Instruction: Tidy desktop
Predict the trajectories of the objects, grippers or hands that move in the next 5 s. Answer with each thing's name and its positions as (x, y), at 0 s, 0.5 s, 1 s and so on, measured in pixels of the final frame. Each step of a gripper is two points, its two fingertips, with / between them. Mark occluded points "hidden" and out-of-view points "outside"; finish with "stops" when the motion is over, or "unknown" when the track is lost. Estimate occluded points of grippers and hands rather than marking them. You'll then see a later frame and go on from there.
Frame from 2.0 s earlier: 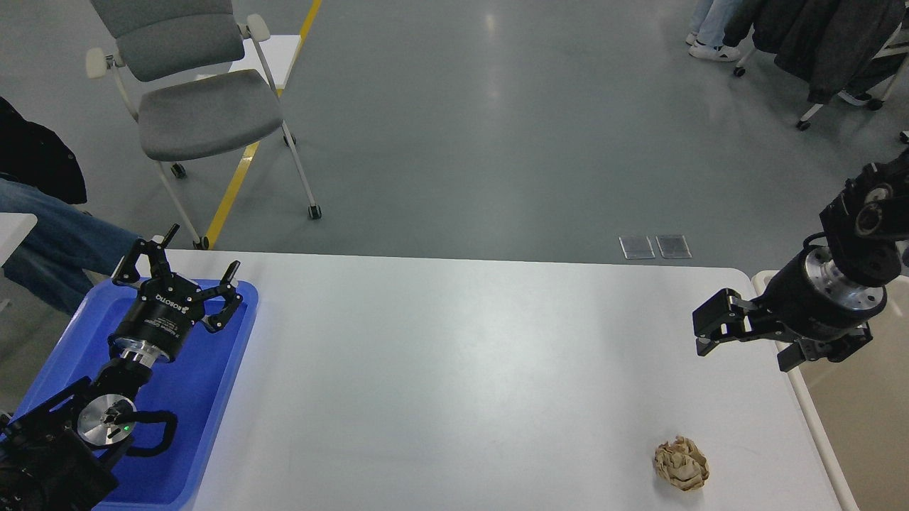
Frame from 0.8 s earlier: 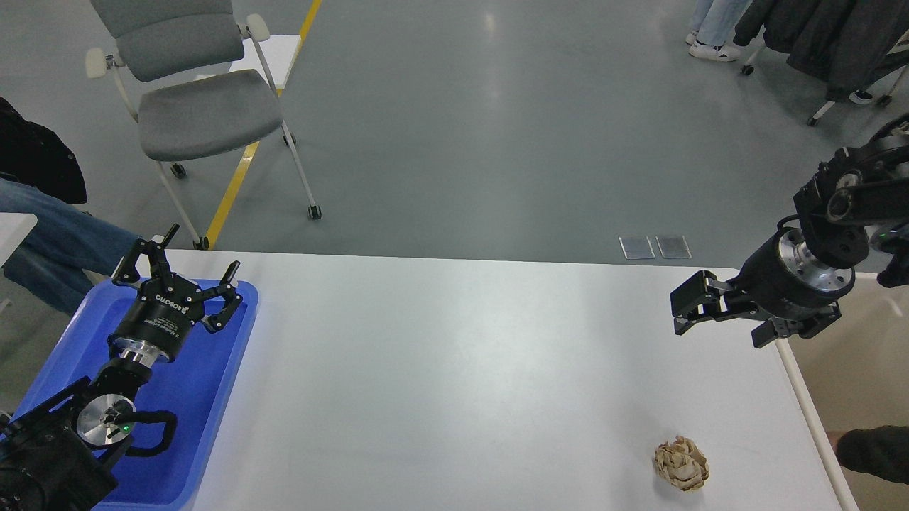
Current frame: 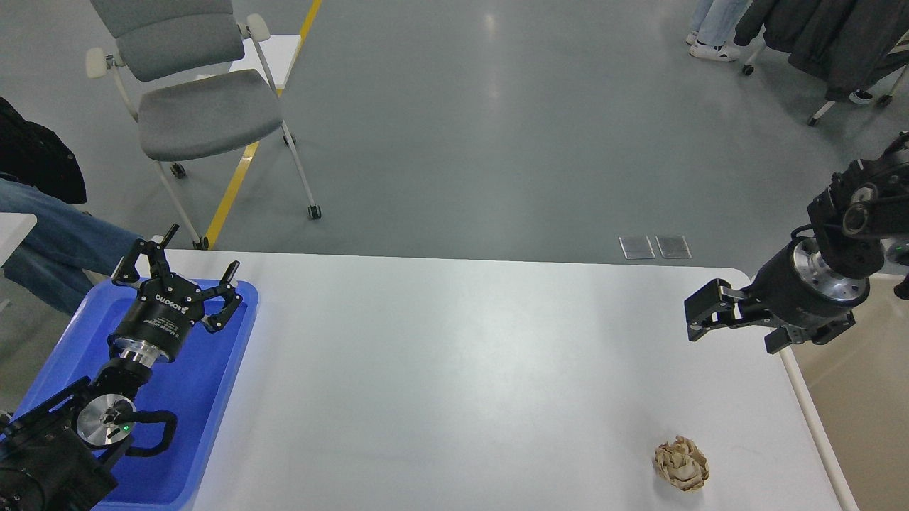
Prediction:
crumpled brown paper ball: (680, 464) (680, 464) (680, 464) (680, 464) (680, 464) (680, 464) (680, 464) (679, 464) (688, 453) (720, 390) (753, 330)
robot's right gripper: (683, 328)/(752, 341) (717, 333)/(787, 348) (745, 391)/(815, 400) (690, 427)/(751, 439) (662, 450)/(720, 460) (655, 449)/(711, 457) (652, 452)/(705, 460) (654, 455)/(679, 457) (680, 450)/(680, 450) (707, 405)/(707, 405) (736, 316)/(736, 316)

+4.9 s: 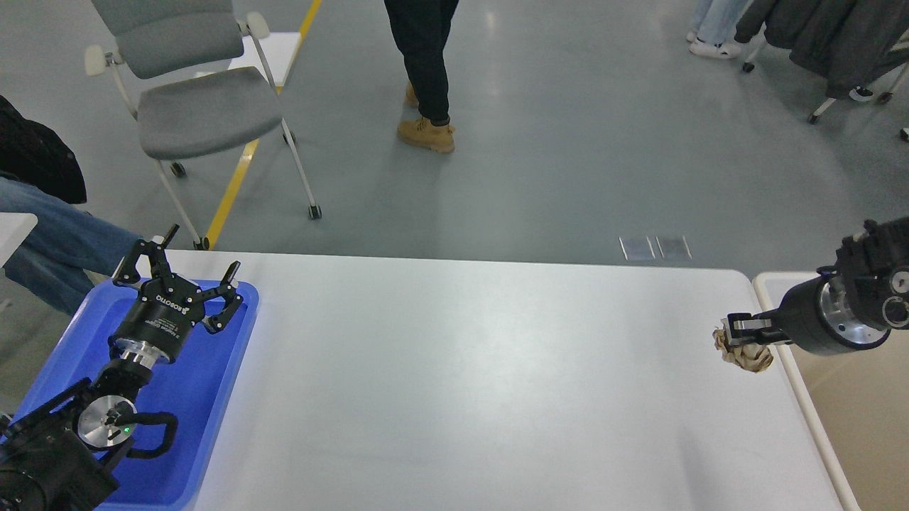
crumpled brown paper ball: (743, 346) (777, 293) (818, 275) hidden hidden hidden hidden (847, 443) hidden hidden hidden
robot's right gripper: (726, 340)/(726, 340) (757, 279)/(757, 279) (798, 260)/(798, 260) outside outside outside outside (903, 366)/outside outside outside outside

